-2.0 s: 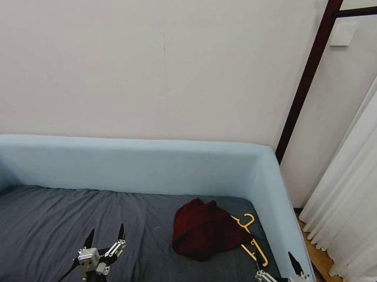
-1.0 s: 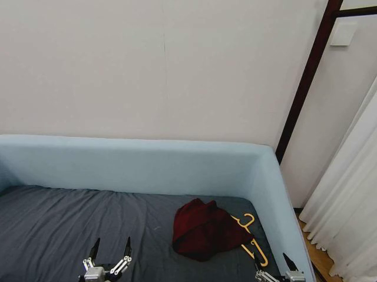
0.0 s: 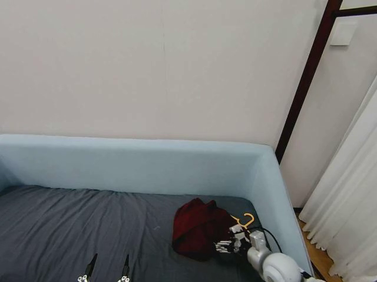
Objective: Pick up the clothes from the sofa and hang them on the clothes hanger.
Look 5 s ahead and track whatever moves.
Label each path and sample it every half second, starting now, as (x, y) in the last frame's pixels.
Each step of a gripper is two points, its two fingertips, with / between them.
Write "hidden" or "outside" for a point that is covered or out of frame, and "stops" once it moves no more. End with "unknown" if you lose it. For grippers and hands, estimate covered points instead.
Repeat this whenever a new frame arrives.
dark red shirt: (207, 230) (207, 230) (207, 230) (206, 230) (189, 207) (178, 184) (198, 183) (225, 236) (203, 242) (194, 243) (192, 242)
robot's left gripper: (97, 256)/(126, 257) (97, 262)/(126, 262) (92, 265)/(120, 263) (91, 266)/(119, 264) (95, 265)/(123, 264) (96, 263)/(125, 262) (97, 260)/(126, 260) (99, 262)/(127, 262) (88, 270)/(117, 269) (92, 272)/(121, 270) (99, 272)/(126, 272)
robot's right gripper: (230, 230)/(213, 238) (207, 231)/(191, 239) (203, 234)/(194, 238) (201, 234)/(200, 234) (194, 198)/(194, 198) (188, 138)/(188, 138) (211, 134)/(211, 134) (216, 190)/(216, 190) (174, 205)/(174, 205) (176, 204)/(168, 208) (214, 231)/(197, 241)

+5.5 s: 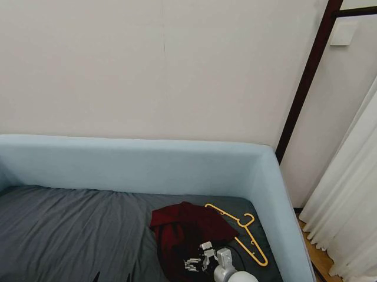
dark red shirt: (191, 241) (191, 241) (191, 241) (190, 240) (188, 226) (181, 181) (177, 180) (152, 169) (160, 219) (168, 236) (176, 243)
robot's left gripper: (100, 274)/(128, 275) (98, 275)/(126, 275) (98, 274)/(126, 275) (97, 272)/(125, 272) (97, 270)/(125, 270) (94, 267)/(123, 267) (94, 266)/(123, 266) (88, 268)/(117, 266) (94, 271)/(122, 270) (97, 272)/(125, 271) (101, 268)/(128, 269)
robot's right gripper: (202, 249)/(184, 256) (197, 250)/(185, 254) (191, 252)/(189, 253) (185, 234)/(185, 234) (182, 174)/(182, 174) (192, 120)/(192, 120) (182, 121)/(182, 121) (150, 97)/(150, 97) (192, 186)/(192, 186) (208, 213)/(208, 213) (216, 213)/(216, 213)

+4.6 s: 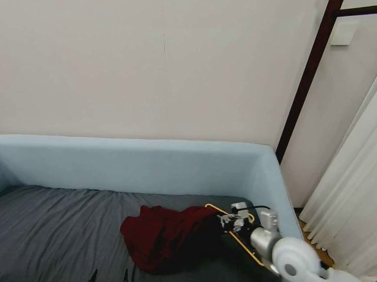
dark red shirt: (169, 237) (177, 245) (183, 251) (180, 249) (177, 247) (176, 245) (176, 244) (176, 244) (175, 244) (174, 244) (168, 246)
robot's left gripper: (97, 272)/(125, 271) (99, 269)/(127, 269) (91, 276)/(120, 275) (100, 278)/(128, 278) (109, 275)/(135, 273) (130, 261)/(151, 252) (146, 253)/(165, 247) (153, 245)/(170, 240) (159, 251)/(166, 249) (158, 252)/(158, 252) (129, 242)/(129, 242)
robot's right gripper: (216, 211)/(216, 212) (209, 216)/(209, 216) (159, 209)/(159, 209) (155, 222)/(149, 224) (179, 207)/(164, 212) (218, 200)/(200, 204) (226, 205)/(207, 208) (228, 207)/(209, 211) (228, 207)/(209, 210) (226, 209)/(207, 213) (223, 216)/(204, 221)

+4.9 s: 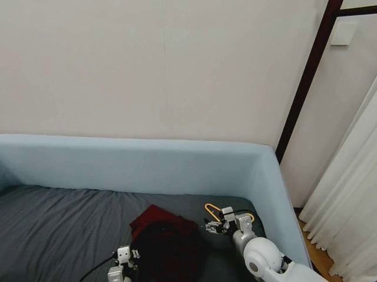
robot's left gripper: (133, 243)/(133, 243) (138, 256)/(138, 256) (138, 272)/(138, 272) (141, 270)/(141, 270) (142, 276)/(142, 276) (141, 265)/(141, 265) (137, 237)/(137, 238) (140, 241)/(140, 241) (141, 244)/(141, 244) (137, 251)/(137, 251) (140, 258)/(140, 259)
robot's right gripper: (225, 213)/(206, 218) (205, 213)/(187, 221) (188, 225)/(173, 238) (184, 224)/(172, 237) (178, 229)/(174, 234) (179, 222)/(179, 222) (177, 204)/(177, 204) (171, 213)/(171, 213) (173, 213)/(167, 217) (185, 219)/(178, 225) (186, 218)/(173, 233)

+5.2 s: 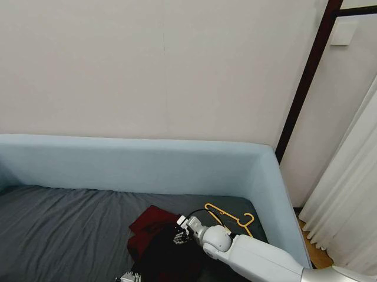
dark red shirt: (166, 247) (166, 247) (166, 234) (167, 214) (168, 190) (171, 178) (175, 185) (178, 201) (174, 217) (169, 231) (168, 236)
robot's left gripper: (139, 260)/(139, 260) (140, 262)/(140, 262) (139, 262)/(139, 262) (135, 215)/(135, 215) (125, 149)/(125, 149) (128, 127)/(128, 127) (130, 110)/(130, 110) (133, 123)/(133, 123) (136, 164)/(136, 164) (136, 185)/(136, 185) (140, 193)/(140, 193)
robot's right gripper: (185, 220)/(173, 234) (179, 226)/(174, 233) (175, 229)/(175, 229) (178, 182)/(178, 182) (198, 141)/(198, 141) (200, 124)/(200, 124) (228, 118)/(228, 118) (206, 138)/(206, 138) (202, 165)/(202, 165) (196, 186)/(196, 186) (195, 195)/(195, 195)

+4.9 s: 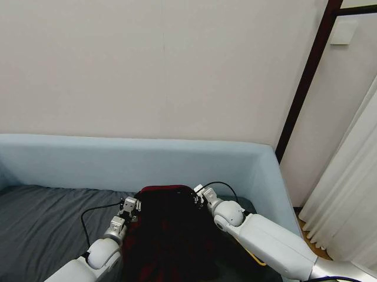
yellow clothes hanger: (239, 232) (239, 232) (239, 232) (239, 232) (239, 232) (239, 232) (240, 230) (239, 216) (236, 201) (226, 209) (210, 220)
robot's left gripper: (140, 192)/(140, 192) (141, 195)/(141, 195) (144, 198)/(144, 198) (144, 198)/(144, 198) (144, 199)/(144, 199) (145, 200)/(145, 200) (143, 201)/(143, 201) (142, 200)/(142, 200) (139, 196)/(140, 196) (143, 193)/(144, 193) (150, 193)/(150, 193)
robot's right gripper: (196, 193)/(195, 193) (201, 201)/(196, 206) (228, 200)/(214, 208) (253, 219)/(237, 224) (253, 226)/(238, 230) (253, 230)/(245, 232) (250, 231)/(249, 231) (248, 214)/(247, 214) (251, 198)/(250, 199) (240, 204)/(240, 205) (224, 218)/(223, 219)

